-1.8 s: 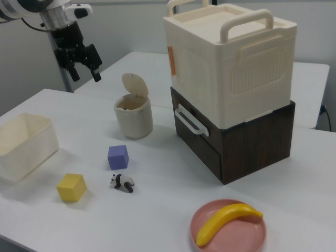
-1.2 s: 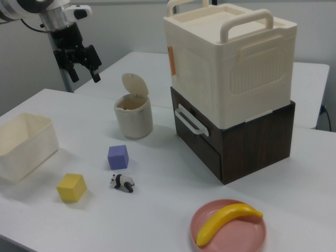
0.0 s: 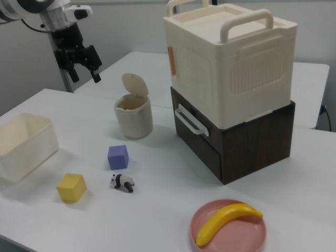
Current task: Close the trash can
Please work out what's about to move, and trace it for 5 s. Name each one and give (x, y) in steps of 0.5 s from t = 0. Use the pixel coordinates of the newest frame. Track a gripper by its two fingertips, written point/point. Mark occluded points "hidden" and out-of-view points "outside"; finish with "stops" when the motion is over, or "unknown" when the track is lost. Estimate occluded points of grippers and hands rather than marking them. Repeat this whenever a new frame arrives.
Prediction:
gripper: (99, 82)/(79, 82) (98, 82)/(78, 82) (98, 82)/(78, 83) (98, 82)/(78, 83) (98, 83)/(78, 83) (95, 87)/(83, 87) (81, 94)/(81, 94) (83, 81)/(83, 80) (104, 71)/(104, 71) (127, 68)/(127, 68) (133, 62)/(133, 62)

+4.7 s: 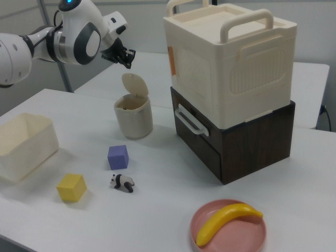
gripper: (131, 67)/(130, 67) (136, 64)/(136, 64) (137, 69)/(137, 69) (137, 70)/(136, 70) (138, 77)/(138, 77) (135, 77)/(135, 77) (132, 76)/(132, 76) (132, 76)/(132, 76) (133, 78)/(133, 78) (131, 80)/(131, 80) (131, 80)/(131, 80)

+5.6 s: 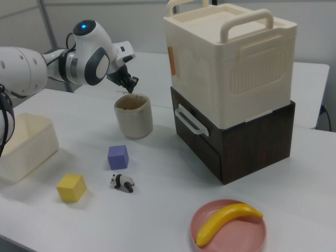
cream trash can lid: (132, 94) (131, 97) (131, 98) (131, 100) stops
gripper: (133, 91)/(133, 91) (132, 95)/(132, 95) (132, 100)/(131, 100) (131, 105)/(131, 105) (131, 106)/(131, 106) (131, 106)/(131, 106) (131, 99)/(131, 99) (124, 79)/(124, 79) (82, 81)/(82, 81) (84, 81)/(69, 79) (87, 79)/(64, 76)

